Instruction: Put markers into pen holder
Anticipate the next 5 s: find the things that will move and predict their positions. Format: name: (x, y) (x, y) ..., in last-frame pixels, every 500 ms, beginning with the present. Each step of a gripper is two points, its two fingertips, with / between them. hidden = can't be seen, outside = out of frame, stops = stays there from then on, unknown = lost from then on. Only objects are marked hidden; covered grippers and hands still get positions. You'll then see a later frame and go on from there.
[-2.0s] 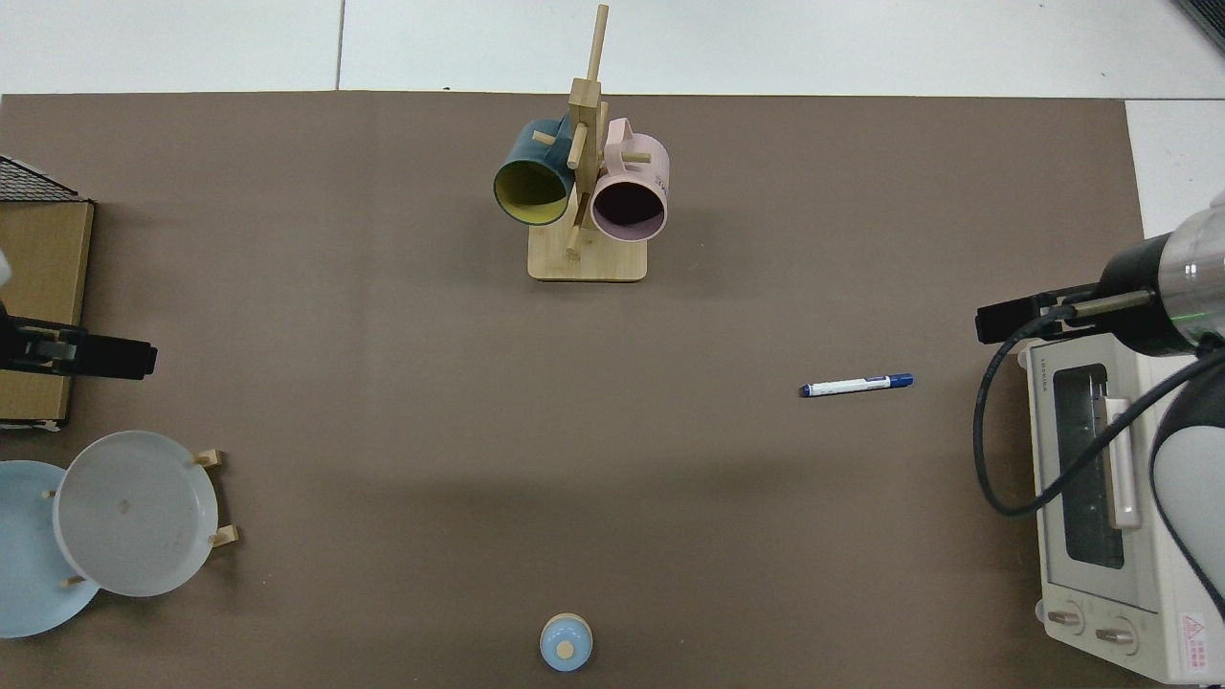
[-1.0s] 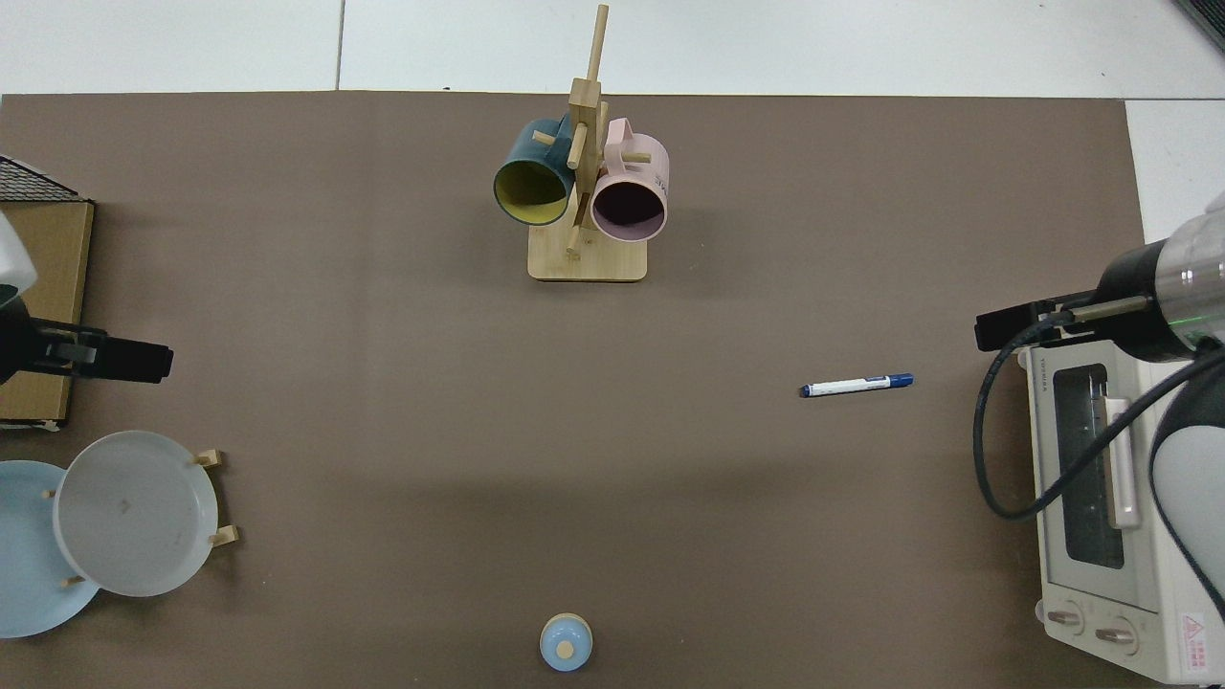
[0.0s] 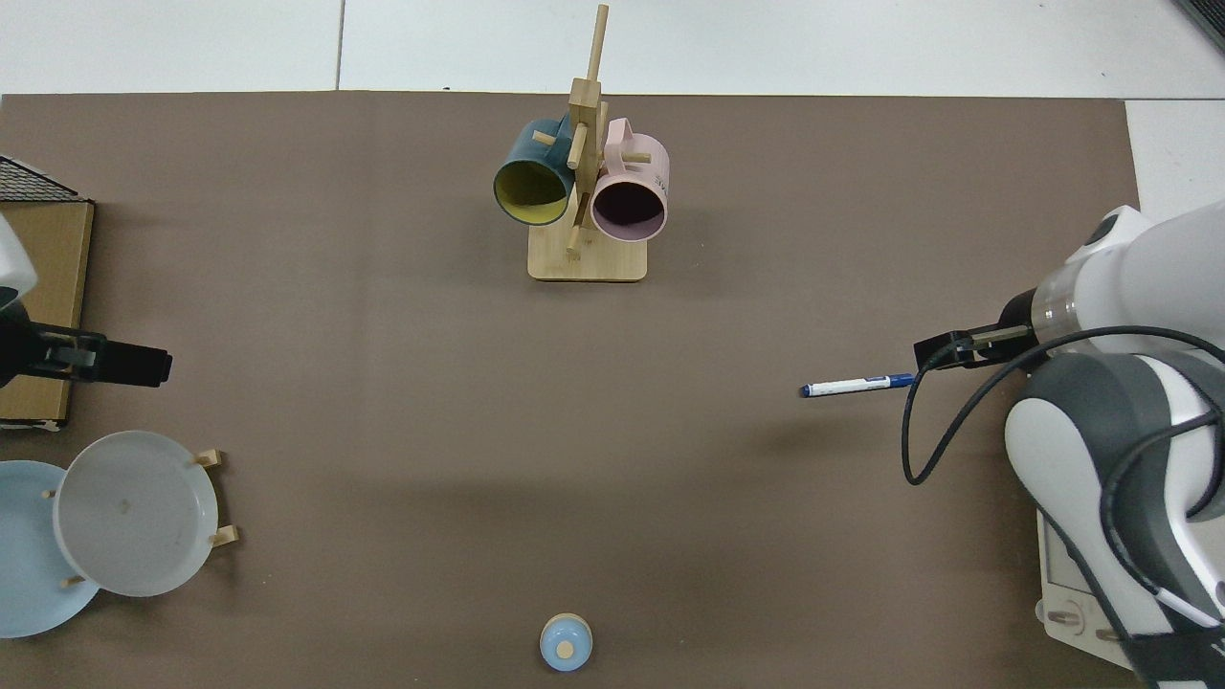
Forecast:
white marker with blue cap: (856, 385) (856, 385) (856, 385) (856, 385) (856, 385) (856, 385) (856, 385) (856, 388) (828, 389) (788, 381) (710, 390)
robot's left gripper: (162, 368)/(54, 352) (164, 371)/(57, 354) (163, 371)/(55, 355) (159, 371)/(52, 356) (159, 371)/(51, 356) (160, 373)/(53, 358) (160, 374)/(54, 359) (160, 374)/(53, 359) (168, 365)/(63, 350) (196, 370)/(96, 336) (267, 383)/(196, 311)
robot's right gripper: (1007, 353)/(925, 363) (980, 347)/(914, 374) (981, 359)/(908, 364) (951, 399)/(889, 357) (930, 400)/(898, 338) (902, 419)/(886, 357) (895, 416)/(885, 367) (890, 391)/(887, 378) (858, 385)/(855, 373) (828, 374)/(822, 360) (748, 381)/(742, 365)

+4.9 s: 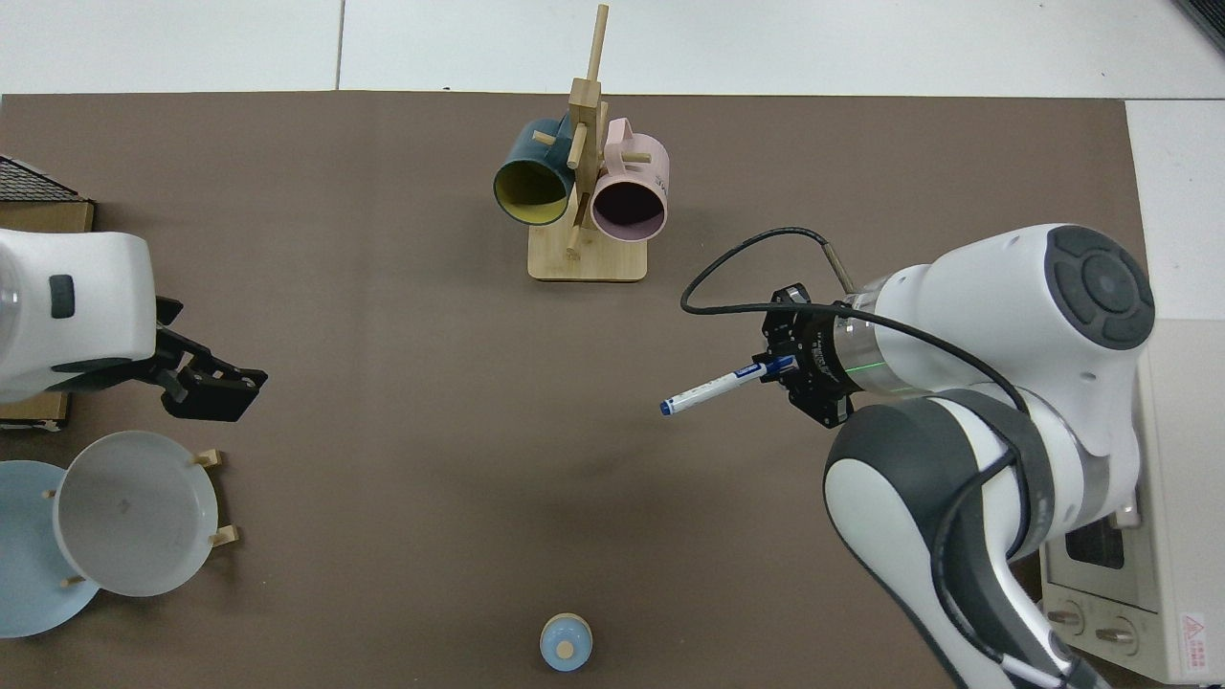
white marker with blue cap: (729, 383) (641, 411) (616, 402) (578, 405) (562, 409) (558, 413) (553, 417) (553, 420) (540, 417) (524, 415) (489, 417)
robot's left gripper: (256, 381)/(178, 317) (336, 401)/(289, 307) (407, 445)/(393, 340) (489, 475)/(480, 375) (505, 474)/(492, 383) (513, 461)/(504, 403) (507, 437)/(504, 420) (509, 440)/(507, 422) (494, 437)/(491, 420) (479, 434)/(476, 417) (454, 435)/(452, 418)
robot's right gripper: (766, 376)/(760, 361) (682, 408)/(676, 391) (658, 403)/(654, 386) (628, 407)/(626, 389) (620, 410)/(617, 392) (610, 415)/(608, 397) (597, 422)/(594, 404) (601, 437)/(593, 386) (707, 437)/(671, 352) (893, 403)/(812, 358) (1005, 363)/(915, 360)

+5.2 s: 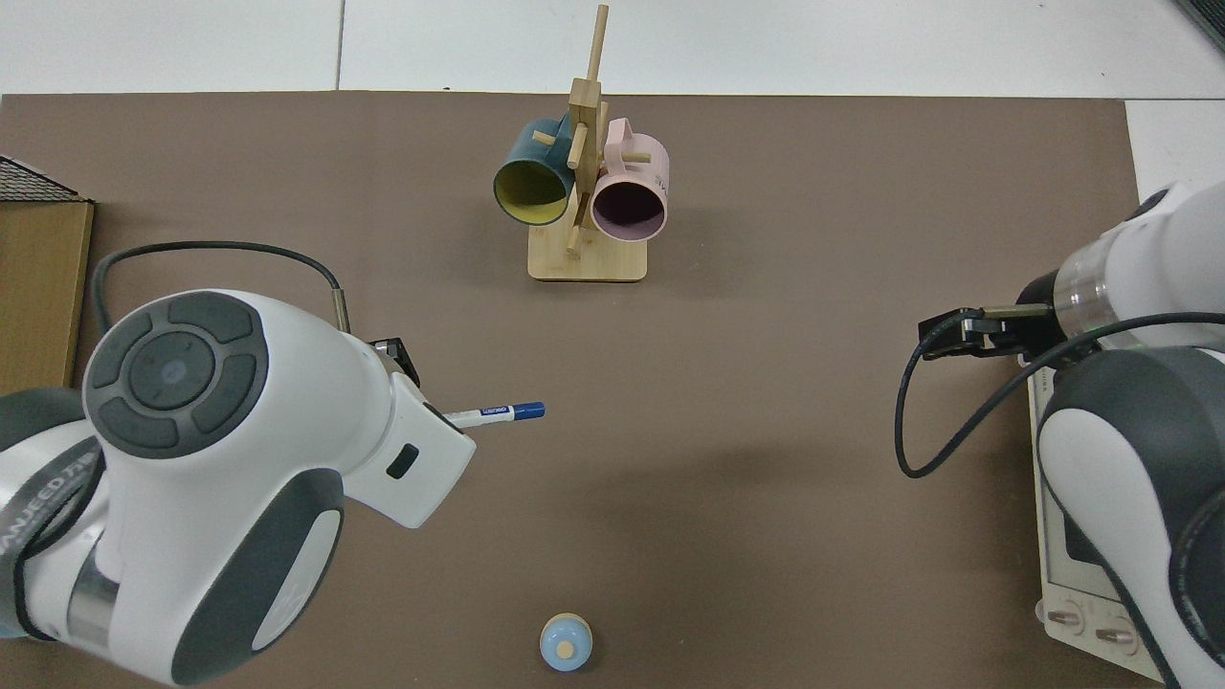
white marker with blue cap: (473, 417) (344, 415) (173, 393) (54, 371) hidden hidden hidden hidden hidden hidden hidden
robot's left gripper: (429, 436)/(427, 419) (300, 434)/(298, 417) (102, 405)/(104, 387) outside outside outside outside outside outside outside outside
robot's right gripper: (1020, 354)/(928, 353) (1066, 335)/(970, 328) (1080, 325)/(978, 320) (1088, 325)/(987, 319) (1088, 328)/(987, 322) (1104, 336)/(1003, 328) stops

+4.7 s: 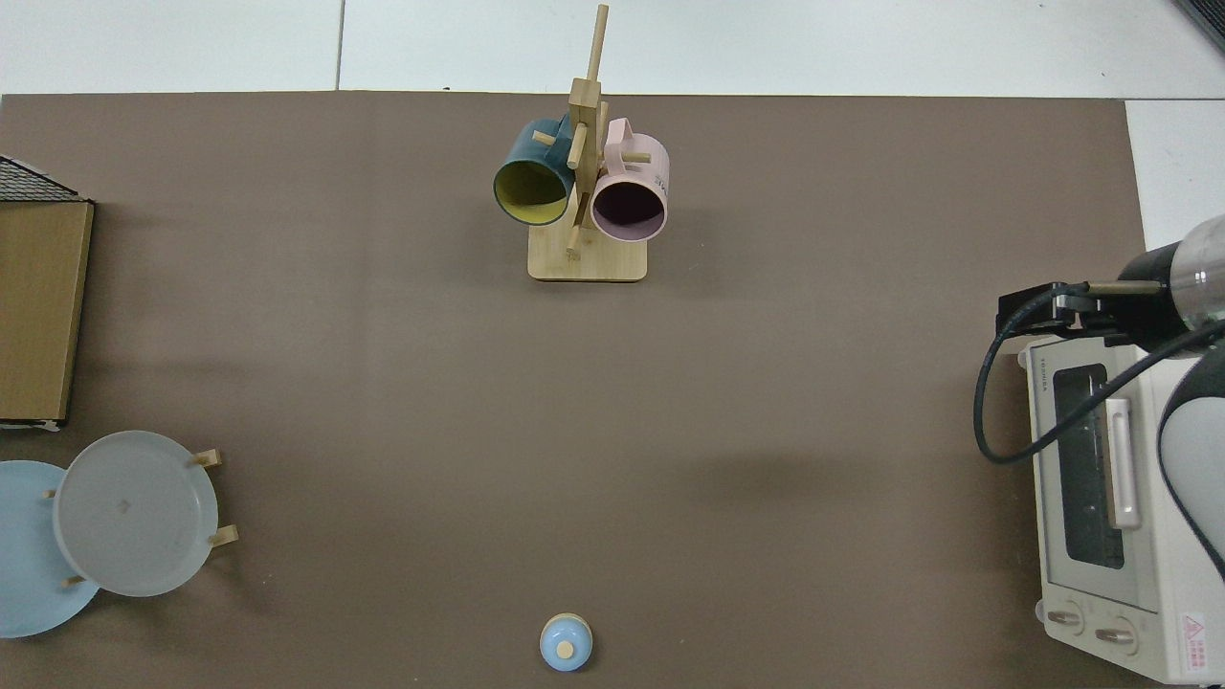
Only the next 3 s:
robot's left gripper: outside outside outside (137, 306)/(44, 248) (186, 305)/(84, 279) (199, 319)/(96, 298) (207, 326)/(107, 313)

